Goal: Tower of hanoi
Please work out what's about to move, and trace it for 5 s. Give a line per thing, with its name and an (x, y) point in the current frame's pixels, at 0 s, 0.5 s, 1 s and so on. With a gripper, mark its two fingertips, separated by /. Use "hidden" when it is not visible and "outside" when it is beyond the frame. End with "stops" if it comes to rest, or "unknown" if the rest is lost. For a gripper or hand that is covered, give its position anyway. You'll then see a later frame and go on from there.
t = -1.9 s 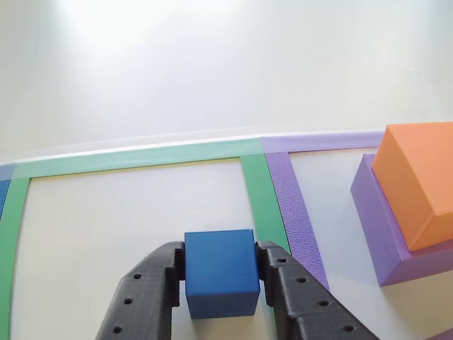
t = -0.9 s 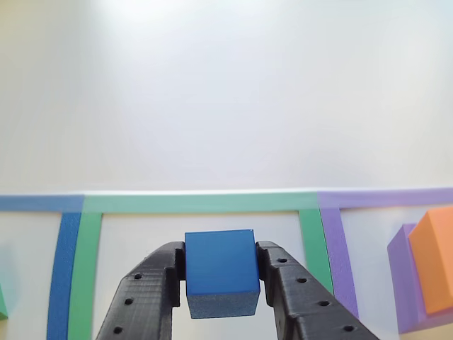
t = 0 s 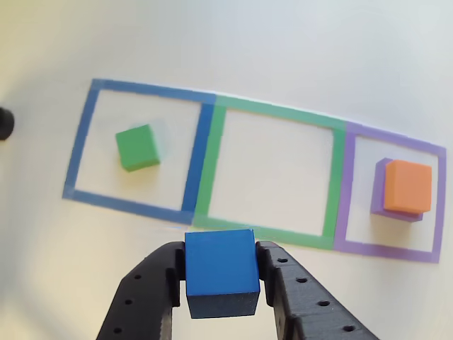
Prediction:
small blue cube: (222, 273) (222, 273) (222, 273) (222, 273) (222, 273) (222, 273) (219, 275) hidden (147, 235) (101, 216) hidden
orange block: (408, 187) (445, 225) hidden hidden hidden hidden hidden hidden (418, 277) (353, 217) (256, 169)
black two-finger gripper: (182, 244)/(258, 244) (182, 244)/(258, 244) (182, 244)/(258, 244) (182, 244)/(258, 244) (182, 244)/(258, 244) (182, 244)/(258, 244) (149, 244)/(258, 244) (127, 245)/(258, 244) (185, 246)/(258, 244) (226, 247)/(258, 244) (211, 246)/(258, 244)

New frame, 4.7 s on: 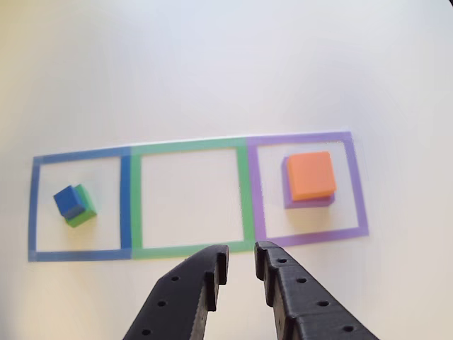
orange block: (311, 176) (219, 165) (158, 180) (146, 237) (139, 246) (132, 255) (126, 264) (121, 274) (125, 280) (144, 283) (159, 286)
black two-finger gripper: (226, 247)/(258, 244) (201, 245)/(258, 244) (145, 248)/(258, 244) (45, 256)/(258, 244) (23, 265)/(258, 244) (0, 273)/(258, 244) (0, 277)/(258, 244) (0, 282)/(258, 244) (0, 282)/(258, 244) (0, 275)/(258, 244) (16, 265)/(258, 244)

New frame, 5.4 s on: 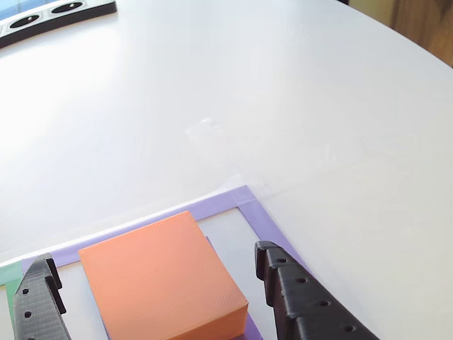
small blue cube: hidden hidden hidden hidden hidden hidden (18, 238) (22, 164) hidden hidden hidden
orange block: (163, 293) (173, 301) (177, 294) (181, 277) (188, 274) (195, 271) stops
black two-finger gripper: (49, 255)/(258, 244) (68, 251)/(258, 244) (78, 249)/(258, 244) (94, 248)/(259, 244) (108, 247)/(259, 244) (123, 245)/(260, 244) stops

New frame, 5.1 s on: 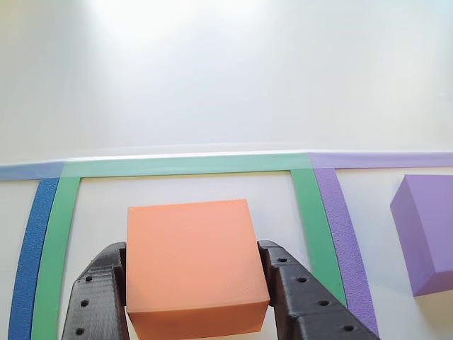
small blue cube: hidden hidden hidden hidden (19, 256) (95, 135) (84, 139) (73, 142) (112, 195) (119, 207) (134, 236)
orange block: (195, 271) (195, 270) (194, 278) (196, 312) (212, 286) (241, 159) (267, 181) (292, 203) (348, 276) (376, 303) (411, 339)
black two-finger gripper: (123, 245)/(260, 244) (123, 245)/(260, 244) (113, 246)/(259, 244) (95, 249)/(258, 244) (191, 245)/(258, 244) (210, 248)/(258, 244) (130, 251)/(258, 244) (50, 255)/(258, 244) (41, 257)/(258, 244) stops

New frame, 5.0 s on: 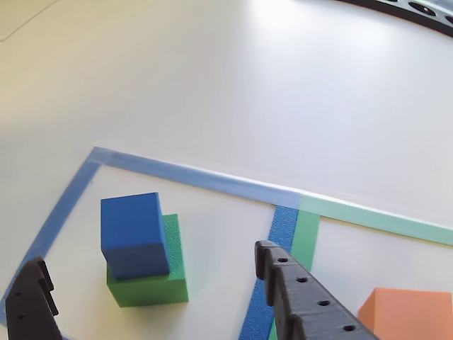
small blue cube: (134, 236) (154, 259) (186, 262) (204, 265) (214, 270) (222, 273) stops
orange block: (411, 339) (439, 339) (449, 339) (452, 339) (452, 339) (452, 339) hidden (192, 213) (105, 214) (38, 307) (0, 339)
black two-finger gripper: (40, 257)/(258, 244) (40, 257)/(258, 244) (83, 250)/(258, 244) (121, 247)/(259, 244) (155, 245)/(259, 244) (182, 244)/(259, 244) stops

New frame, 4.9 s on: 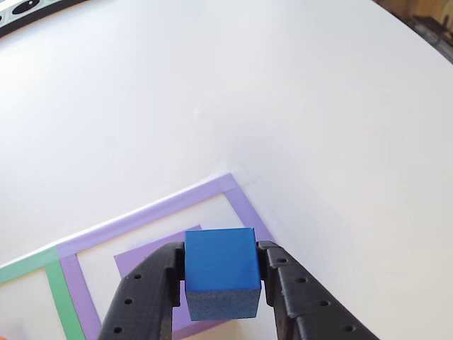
small blue cube: (222, 273) (222, 273) (222, 273) (222, 271) (244, 309) (283, 224) (344, 129) hidden hidden hidden hidden
orange block: (0, 339) hidden hidden hidden hidden (137, 208) (184, 159) (238, 150) (276, 189) (323, 230) (376, 272)
black two-finger gripper: (182, 244)/(259, 244) (182, 244)/(259, 244) (176, 244)/(259, 244) (163, 244)/(259, 244) (161, 244)/(259, 244) (200, 246)/(258, 244) (226, 247)/(258, 244) (161, 253)/(258, 244) (53, 262)/(258, 244) (7, 267)/(258, 244) (1, 270)/(258, 244)

